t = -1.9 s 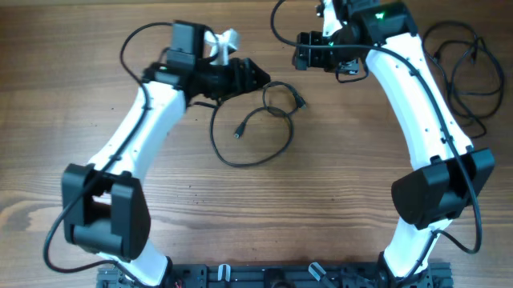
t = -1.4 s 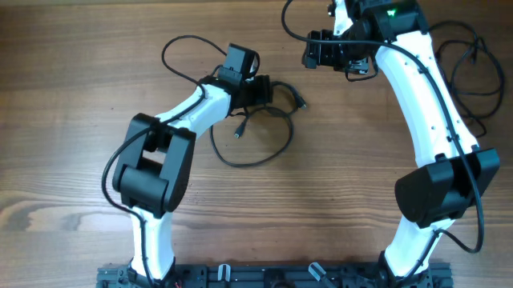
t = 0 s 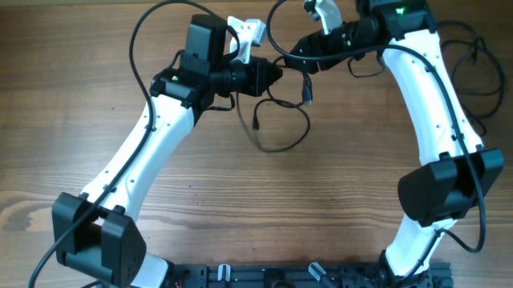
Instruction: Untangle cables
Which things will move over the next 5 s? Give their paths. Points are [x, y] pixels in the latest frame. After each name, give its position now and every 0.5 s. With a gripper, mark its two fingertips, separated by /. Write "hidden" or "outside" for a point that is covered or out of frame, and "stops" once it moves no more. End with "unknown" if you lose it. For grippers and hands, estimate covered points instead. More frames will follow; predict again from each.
short black cable: [277, 106] [275, 101] [274, 96] [309, 76] [351, 54] [393, 32] [449, 94] [492, 147] [491, 139] stops
robot's left gripper: [281, 73]/[281, 73] [276, 74]/[276, 74] [270, 64]/[270, 64] [242, 79]/[243, 79] [213, 83]/[230, 74] [203, 90]/[232, 75] [203, 90]/[232, 75] [201, 92]/[233, 76] stops
robot's right gripper: [286, 59]/[303, 51] [302, 63]/[315, 57] [286, 68]/[290, 67] [300, 62]/[301, 63] [331, 62]/[332, 62] outside outside outside outside/[459, 16] [371, 96]/[422, 99] [362, 87]/[411, 86]

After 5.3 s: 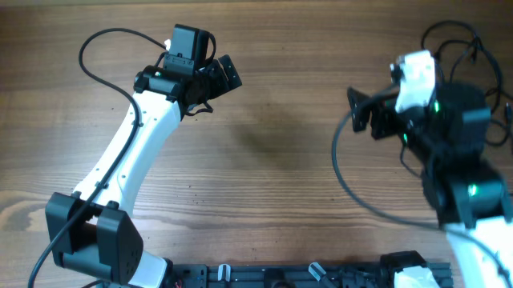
robot's left gripper: [199, 92]/[234, 75] [199, 92]/[234, 75] [199, 92]/[234, 75] [199, 92]/[234, 75] [199, 94]/[234, 77] [192, 70]/[231, 58] [176, 95]/[213, 86] [139, 139]/[176, 136] [142, 152]/[179, 149] stops
robot's right gripper: [351, 91]/[397, 79] [367, 137]/[416, 126] [356, 152]/[400, 142] stops

